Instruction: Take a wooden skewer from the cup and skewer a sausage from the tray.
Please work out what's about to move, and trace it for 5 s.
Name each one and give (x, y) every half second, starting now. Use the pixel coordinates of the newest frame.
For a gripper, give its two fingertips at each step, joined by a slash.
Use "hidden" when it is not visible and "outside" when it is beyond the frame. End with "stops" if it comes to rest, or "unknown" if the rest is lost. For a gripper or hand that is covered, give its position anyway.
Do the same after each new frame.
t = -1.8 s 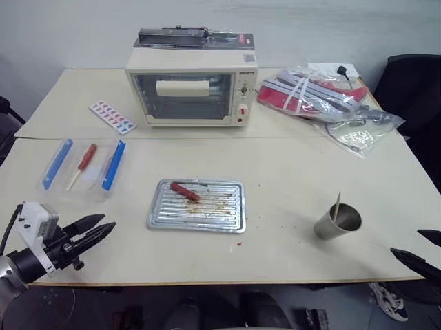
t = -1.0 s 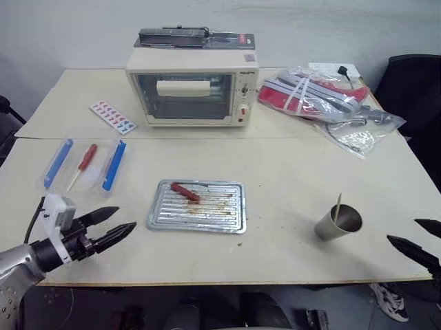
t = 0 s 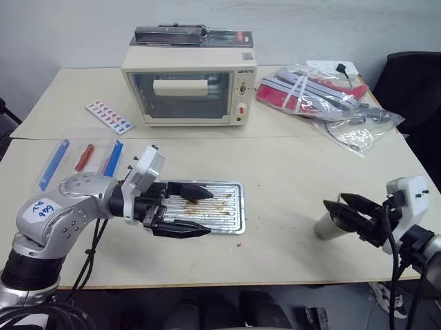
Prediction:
wooden skewer: (336, 214) (335, 215) (336, 211) (331, 145) (294, 122) (258, 115) (258, 115) (259, 114) (260, 110) (223, 126) (172, 146)
left gripper: (214, 196)/(212, 230) (214, 193)/(212, 227) (215, 191)/(213, 225) (212, 180)/(216, 210) (222, 151)/(235, 177) (236, 123)/(255, 143) (245, 114)/(260, 128) (251, 116)/(262, 126) (256, 112)/(260, 115) (212, 132)/(215, 136) (159, 152)/(162, 157)
right gripper: (323, 201)/(340, 195) (324, 200)/(334, 196) (331, 196)/(336, 193) (343, 111)/(347, 108) (310, 86)/(314, 84) (274, 83)/(278, 81) (276, 82)/(279, 80) (276, 82)/(280, 80) (276, 80)/(280, 78) (266, 103)/(276, 97) (238, 142)/(249, 128)

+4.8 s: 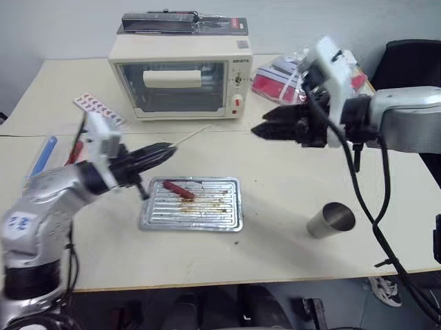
wooden skewer: (187, 138) (150, 158) (112, 179) (98, 186) (100, 184) (101, 181) (104, 179) (106, 178) (136, 183) (172, 189) (202, 192)
red sausage: (179, 190) (177, 190) (176, 190) (173, 191) (173, 192) (172, 192) (170, 193) (168, 193) (193, 189) (224, 184) (250, 182)
metal cup: (331, 221) (330, 220) (328, 219) (326, 218) (326, 218) (325, 218) (324, 217) (322, 217) (330, 214) (341, 210) (351, 208)
left gripper: (174, 144)/(177, 148) (136, 165)/(139, 170) (98, 187)/(101, 191) (85, 195)/(88, 199) (87, 192)/(89, 196) (87, 190)/(90, 194) (90, 188)/(93, 192) (92, 186)/(96, 190) (120, 187)/(122, 192) (154, 189)/(155, 195) (182, 189)/(182, 195)
right gripper: (251, 130)/(262, 117) (219, 160)/(229, 145) (187, 190)/(197, 172) (172, 201)/(181, 185) (172, 200)/(179, 188) (175, 197)/(179, 189) (173, 197)/(177, 190) (172, 198)/(176, 190) (199, 194)/(202, 185) (232, 189)/(234, 179) (260, 188)/(261, 176)

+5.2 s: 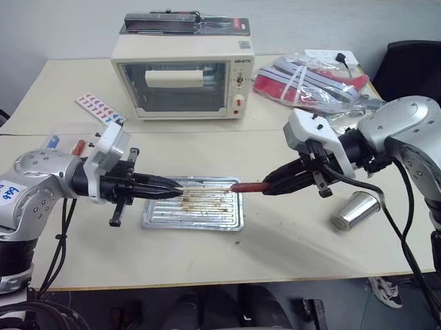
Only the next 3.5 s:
wooden skewer: (203, 189) (203, 187) (206, 184) (212, 184) (191, 181) (86, 155) (57, 155) (61, 170)
red sausage: (252, 187) (252, 187) (250, 185) (249, 185) (224, 175) (109, 133) (73, 132) (84, 147)
left gripper: (183, 186)/(183, 192) (182, 184)/(183, 190) (184, 181)/(185, 188) (191, 181)/(192, 188) (172, 181)/(173, 187) (75, 167)/(79, 169) (51, 166)/(55, 168) (23, 158)/(43, 160)
right gripper: (263, 193)/(263, 181) (263, 192)/(264, 181) (261, 191)/(262, 179) (257, 190)/(256, 173) (251, 177)/(252, 151) (242, 158)/(250, 125) (239, 153)/(249, 119) (240, 149)/(251, 115)

